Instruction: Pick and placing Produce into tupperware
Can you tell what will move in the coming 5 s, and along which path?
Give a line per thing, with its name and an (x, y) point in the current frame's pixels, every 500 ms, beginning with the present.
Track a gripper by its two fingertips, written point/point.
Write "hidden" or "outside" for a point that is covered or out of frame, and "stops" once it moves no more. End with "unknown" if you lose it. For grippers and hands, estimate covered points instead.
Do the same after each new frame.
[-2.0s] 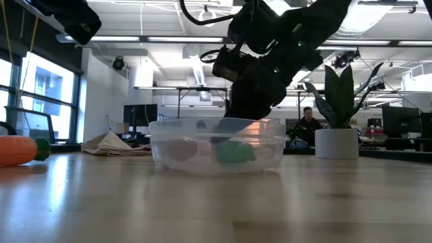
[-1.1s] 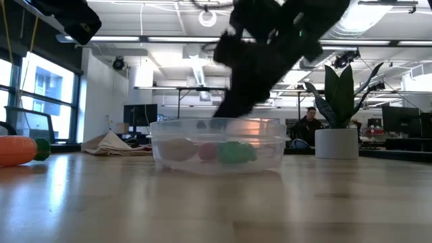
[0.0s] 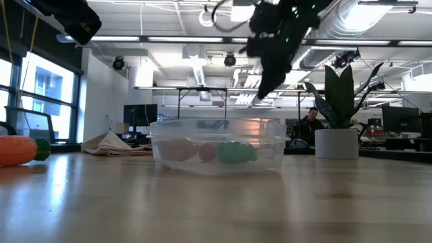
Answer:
red toy fruit: (267, 152) (267, 152) (267, 152) (267, 152) (267, 152) (267, 152) (267, 152) (267, 152) (259, 138) (241, 104) (223, 70)
robot's right gripper: (258, 94)/(258, 98) (269, 151)/(268, 150) (264, 151)/(263, 150) (264, 151)/(262, 150) (263, 155)/(262, 155) (264, 159)/(263, 159) (263, 159)/(262, 159) (263, 159)/(262, 159) (256, 143)/(256, 143) (237, 85)/(234, 91) (222, 72)/(219, 78)

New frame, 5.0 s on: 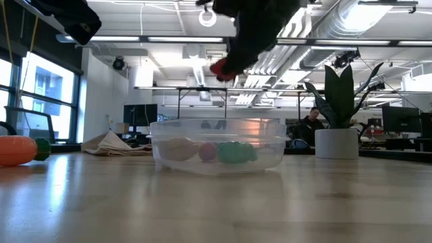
red toy fruit: (223, 70) (221, 92) (219, 114) (218, 134) (221, 147) (220, 148) (219, 149) stops
robot's right gripper: (222, 72)/(219, 78) (214, 114)/(212, 118) (214, 129)/(214, 131) (219, 137)/(219, 138) (219, 146)/(219, 146) (217, 145)/(217, 145) (215, 142)/(215, 143) (210, 106)/(212, 105) (217, 109)/(220, 111) (220, 125)/(222, 128) (228, 140)/(230, 140)

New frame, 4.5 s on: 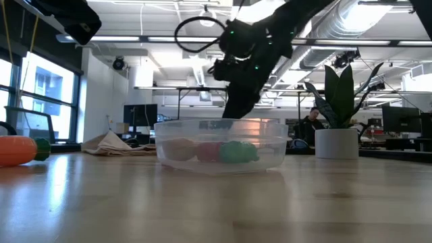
robot's right gripper: (220, 125)/(222, 128) (228, 140)/(230, 140) (224, 140)/(226, 140) (226, 146)/(228, 146) (223, 153)/(226, 153) (220, 155)/(222, 154) stops

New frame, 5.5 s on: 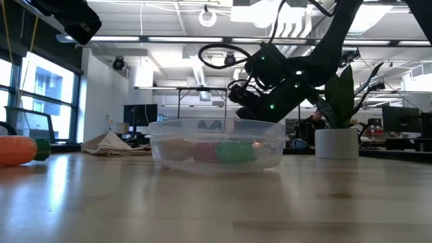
small dark red toy fruit: hidden hidden (217, 93) (219, 116) (221, 141) stops
robot's right gripper: (218, 151)/(220, 151) (213, 118)/(215, 119) (214, 83)/(214, 87) (221, 126)/(221, 128) (225, 134)/(225, 135) (225, 133)/(224, 134) (210, 105)/(211, 107) (203, 89)/(209, 94) (187, 105)/(195, 108) (199, 126)/(206, 128) (193, 124)/(206, 127)

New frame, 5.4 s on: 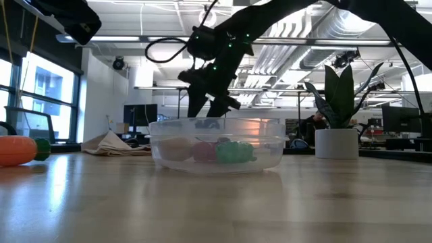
robot's right gripper: (188, 121)/(202, 127) (189, 122)/(204, 128) (186, 125)/(207, 132) (186, 134)/(209, 140) (184, 147)/(207, 152) (187, 151)/(209, 153) (187, 151)/(207, 153) (189, 151)/(207, 153) (191, 151)/(205, 153) (190, 151)/(203, 153) (186, 144)/(199, 146)

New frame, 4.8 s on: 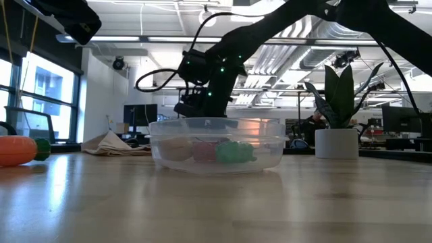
toy peach: hidden (205, 128) (202, 87) (210, 87) (218, 88) (215, 98) (209, 110) (205, 124) stops
robot's right gripper: (189, 150)/(202, 151) (191, 136)/(203, 136) (194, 94)/(204, 93) (216, 83)/(227, 81) (219, 90)/(226, 101) (199, 111)/(205, 122) (195, 118)/(199, 127) (196, 126)/(200, 133) (196, 132)/(199, 137) stops

